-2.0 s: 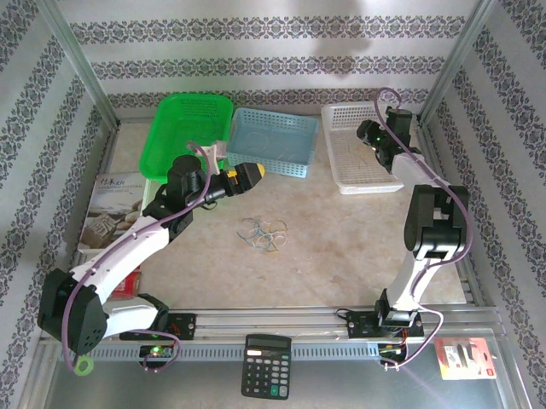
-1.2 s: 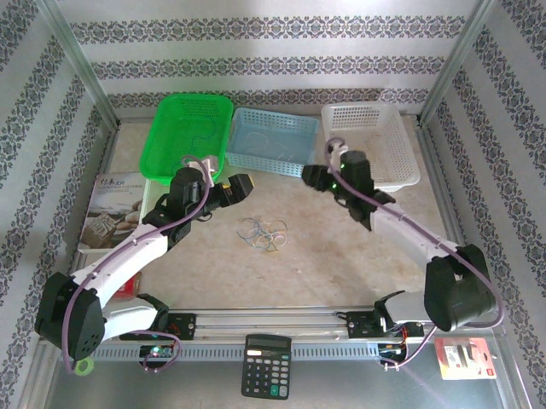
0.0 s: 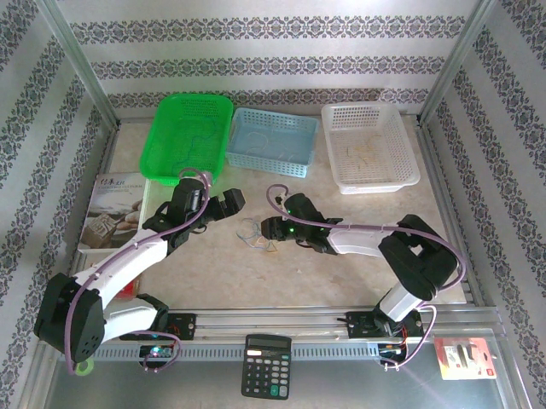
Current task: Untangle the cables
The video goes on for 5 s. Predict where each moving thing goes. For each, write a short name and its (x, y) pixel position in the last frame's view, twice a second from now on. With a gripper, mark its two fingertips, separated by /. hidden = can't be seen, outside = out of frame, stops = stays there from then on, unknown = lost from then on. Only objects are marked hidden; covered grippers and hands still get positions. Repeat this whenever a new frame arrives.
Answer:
yellow cable: (270, 236) (269, 238) (267, 239) (269, 230) (272, 222) (271, 216) (270, 212) (268, 195) (269, 182) (269, 180) (270, 171)
blue cable: (257, 235) (256, 235) (253, 236) (253, 232) (254, 228) (255, 227) (256, 228) (264, 221) stops
white cable: (268, 236) (267, 236) (264, 236) (267, 232) (269, 228) (270, 227) (270, 227) (271, 224) (268, 219) stops
robot's left gripper: (217, 205)/(241, 197) (218, 205)/(241, 197) (218, 204)/(242, 196) (219, 206)/(242, 198) (230, 210)/(250, 209) (242, 214)/(260, 218) (254, 207)/(271, 212) (257, 214)/(266, 216) (253, 223)/(264, 225) (250, 207)/(266, 214) (262, 205)/(276, 214)
robot's right gripper: (263, 227)/(273, 226) (262, 226)/(272, 225) (263, 226)/(267, 226) (263, 214)/(263, 214) (266, 197)/(266, 197) (266, 193)/(266, 193) (262, 192)/(262, 192) (264, 173)/(264, 173) (273, 147)/(273, 147) (272, 148)/(272, 148) (261, 153)/(261, 153)

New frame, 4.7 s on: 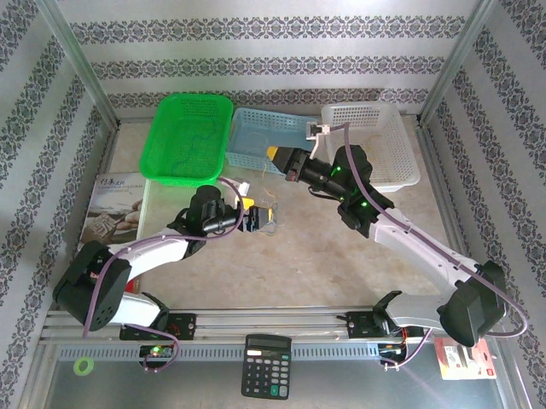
yellow cable: (268, 182) (271, 164) (274, 146) (314, 131) (352, 140) (357, 146) (355, 150) (352, 153) stops
robot's left gripper: (255, 203)/(271, 211) (264, 205)/(274, 211) (260, 219)/(268, 223) (254, 205)/(272, 213) (248, 197)/(269, 206) (243, 196)/(266, 204) (242, 196)/(265, 202) (233, 196)/(258, 198) (212, 195)/(237, 188) (219, 192)/(243, 191) (231, 206)/(250, 209)
robot's right gripper: (269, 150)/(269, 150) (259, 147)/(259, 147) (276, 114)/(276, 114) (325, 98)/(325, 98) (370, 103)/(370, 104) (365, 112)/(365, 112) (358, 116)/(365, 123) (325, 125)/(334, 129) (276, 199)/(287, 198) (269, 204)/(280, 203) (266, 204)/(277, 203)

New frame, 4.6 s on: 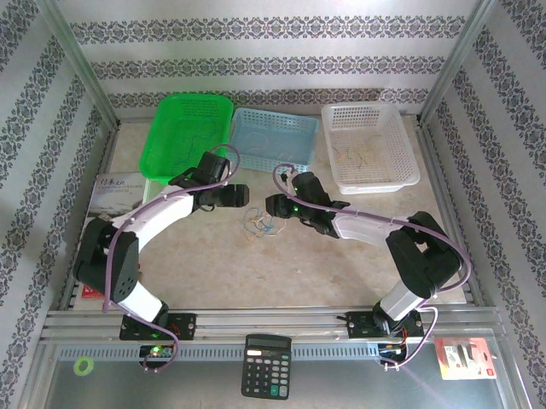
blue cable: (259, 222) (259, 222) (260, 223) (258, 219) (261, 207) (265, 203) (268, 199) (270, 198) (270, 198) (268, 198) (271, 191)
white cable: (272, 223) (272, 223) (271, 224) (266, 227) (261, 224) (264, 228) (267, 232) stops
robot's left gripper: (222, 196)/(244, 197) (233, 208)/(250, 211) (238, 214)/(251, 216) (247, 207)/(247, 207) (247, 183)/(247, 183) (249, 173)/(249, 173) (250, 176)/(250, 176) (249, 175)/(249, 175) (249, 176)/(249, 176) (248, 174)/(248, 174) (248, 181)/(248, 181)
robot's right gripper: (268, 202)/(279, 201) (266, 205)/(277, 204) (264, 209)/(274, 208) (268, 220)/(277, 219) (271, 225)/(280, 224) (272, 221)/(284, 221) (286, 207)/(298, 208) (301, 192)/(314, 194) (284, 183)/(296, 185) (275, 176)/(284, 180) (279, 156)/(279, 156)

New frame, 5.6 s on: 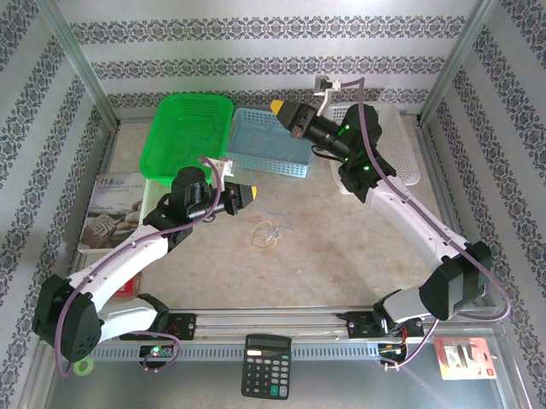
blue cable: (274, 183) (261, 165) (264, 192) (246, 195) (255, 201) (247, 193) (240, 174) (230, 159) (225, 155) stops
robot's left gripper: (254, 189)/(256, 190) (238, 178)/(256, 189) (244, 159)/(259, 174) (257, 161)/(263, 169) (263, 163)/(263, 163) (254, 149)/(254, 149) (236, 115)/(236, 115) (214, 96)/(214, 96) (204, 89)/(204, 89) stops
robot's right gripper: (273, 104)/(273, 104) (271, 105)/(271, 105) (259, 129)/(259, 129) (249, 141)/(249, 141) (247, 143)/(248, 142) (282, 156)/(290, 156) (279, 197)/(289, 196) (262, 199)/(271, 198) (245, 193)/(252, 193) (239, 185)/(244, 186) (233, 178)/(235, 179)

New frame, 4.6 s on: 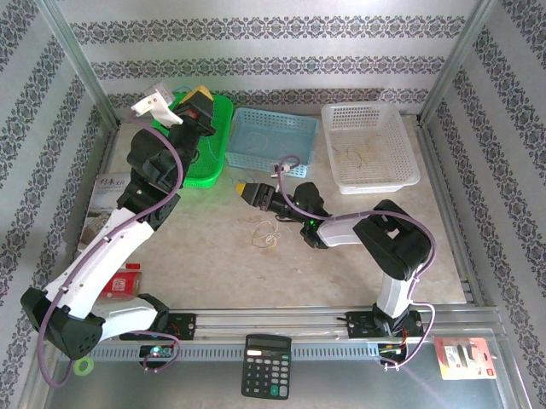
blue cable: (223, 153) (223, 153) (232, 135) (215, 129) (198, 123) (191, 133) (189, 140) stops
robot's left gripper: (204, 89)/(204, 89) (205, 90)/(205, 90) (203, 60)/(203, 60) (184, 29)/(184, 29) (167, 30)/(167, 30) (171, 48)/(171, 48) (172, 93)/(197, 90) (179, 95)/(206, 89) (216, 160)/(241, 156) (215, 176)/(238, 167) (215, 175)/(238, 165)
robot's right gripper: (238, 186)/(243, 188) (233, 178)/(234, 178) (244, 195)/(244, 195) (255, 184)/(260, 186) (275, 176)/(281, 177) (295, 196)/(305, 194) (304, 217)/(317, 216) (303, 220)/(316, 220) (298, 224)/(311, 224) (283, 228)/(295, 224) (282, 228)/(294, 224)

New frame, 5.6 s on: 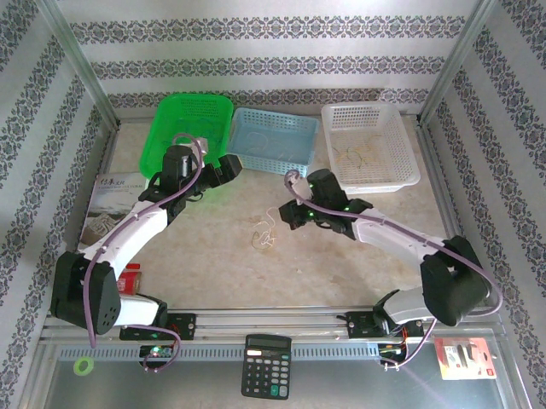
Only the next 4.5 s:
white cable: (267, 229) (266, 220) (269, 209) (273, 198) (275, 183) (279, 176) (278, 178) (275, 183) (274, 189) (273, 200)
yellow cable: (262, 238) (264, 232) (261, 219) (270, 219) (277, 212) (281, 212) (277, 215) (277, 214) (276, 212) (274, 211)
robot's left gripper: (218, 172)/(240, 163) (236, 175)/(254, 171) (255, 195)/(271, 199) (266, 196)/(279, 200) (277, 198)/(277, 198) (272, 199)/(280, 202) (265, 181)/(279, 192) (272, 158)/(284, 171) (278, 159)/(286, 167) (282, 157)/(285, 161)
robot's right gripper: (279, 212)/(280, 212) (277, 195)/(278, 195) (274, 181)/(274, 181) (272, 173)/(273, 173) (279, 146)/(280, 146) (293, 134)/(293, 134) (290, 141)/(290, 141) (277, 154)/(277, 154) (271, 155)/(271, 155) (268, 155)/(268, 155)

